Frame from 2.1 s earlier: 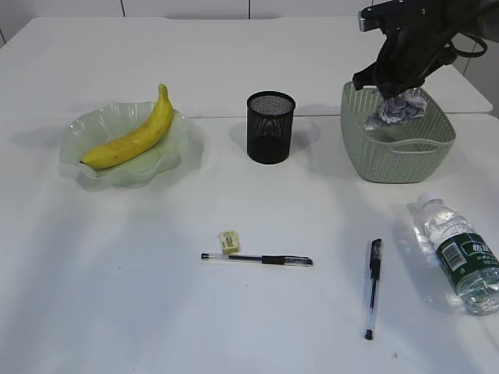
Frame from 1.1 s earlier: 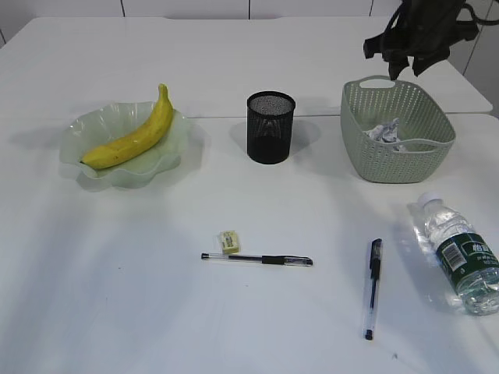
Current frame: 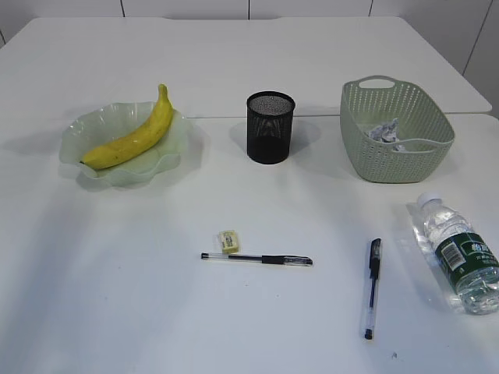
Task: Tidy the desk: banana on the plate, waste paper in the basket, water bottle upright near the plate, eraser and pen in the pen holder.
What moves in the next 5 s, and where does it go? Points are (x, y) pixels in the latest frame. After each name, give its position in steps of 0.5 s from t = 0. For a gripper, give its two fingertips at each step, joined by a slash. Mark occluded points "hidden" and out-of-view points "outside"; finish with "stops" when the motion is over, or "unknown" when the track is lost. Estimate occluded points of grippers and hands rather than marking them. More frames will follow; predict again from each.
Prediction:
robot's right gripper: outside (473, 75)/outside (471, 114)/outside (445, 153)/(492, 147) (435, 193)/(480, 186) (432, 211)/(476, 203) (436, 236)/(479, 227) (437, 242)/(480, 232) stops

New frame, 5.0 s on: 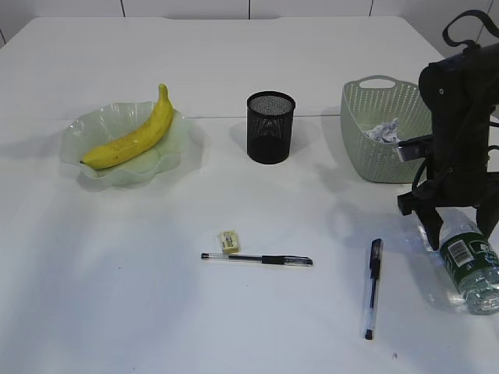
clear water bottle with green label: (465, 253) (466, 251) (467, 251) (445, 225) (423, 199) (368, 135) (313, 70) (278, 29) (266, 18) (254, 14) (250, 13)
robot's right gripper: (439, 245)/(482, 235) (439, 243)/(474, 236) (443, 243)/(471, 237) (425, 215)/(452, 212) (404, 186)/(432, 186) (367, 133)/(391, 135) (297, 44)/(313, 49) outside outside outside outside

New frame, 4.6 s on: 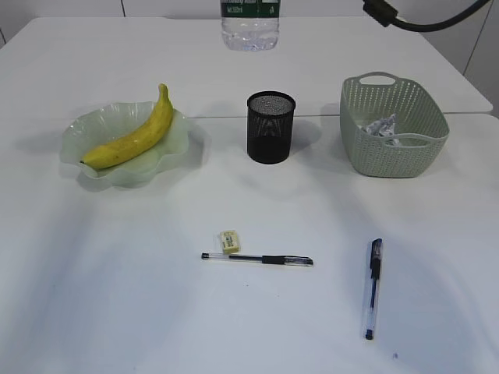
robot's left gripper: outside outside outside/(13, 53) (20, 41)/(38, 41) outside outside outside outside (91, 16)/(94, 17) (97, 17)/(100, 20) (127, 56)/(131, 58)

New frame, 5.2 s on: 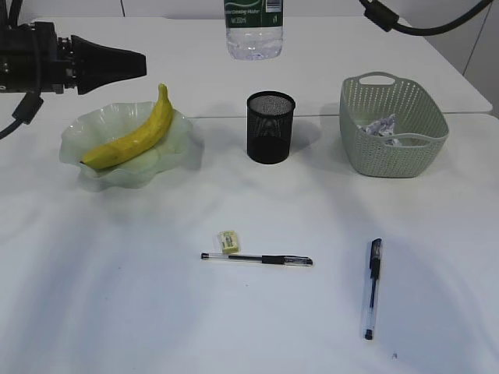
clear water bottle with green label: (253, 17) (251, 18) (246, 19) (232, 22) (219, 25) (216, 26) (216, 26) (212, 23) stops
robot's left gripper: (134, 60)/(138, 62) (161, 63)/(164, 65) (166, 46)/(177, 48) (178, 45)/(191, 47) (190, 18)/(203, 18) (215, 13)/(229, 12) outside stops

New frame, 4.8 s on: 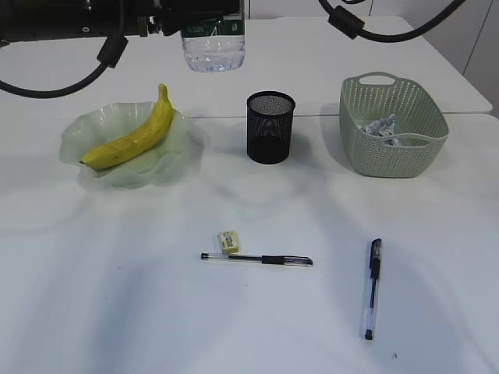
clear water bottle with green label: (212, 23) (212, 23) (212, 24) (212, 29) (213, 32) (213, 34) (212, 34) (210, 33) (206, 32) (200, 32) (193, 31)
robot's left gripper: outside outside outside (220, 3)/(229, 3) (220, 9)/(229, 10) (220, 9)/(229, 10) (220, 10)/(229, 11) (220, 10)/(229, 11) (218, 10)/(228, 12) (206, 9)/(216, 10) (197, 11)/(210, 12)

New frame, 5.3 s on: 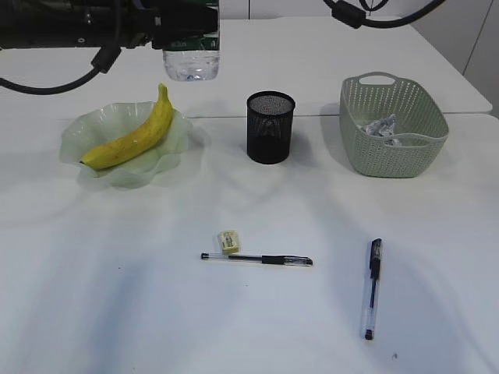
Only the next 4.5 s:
clear water bottle with green label: (189, 30) (177, 28) (170, 27) (165, 26) (164, 26) (164, 27) (162, 27) (161, 28) (158, 31) (153, 37)
robot's left gripper: (195, 11)/(208, 12) (177, 9)/(190, 9) (168, 7)/(181, 7) (168, 7)/(181, 7) (168, 7)/(181, 7) (166, 8)/(180, 8) (164, 8)/(178, 8) (163, 11)/(177, 12) (161, 11)/(176, 12) (157, 25)/(172, 33)
robot's right gripper: outside outside outside outside outside outside outside (441, 18)/(460, 18) stops

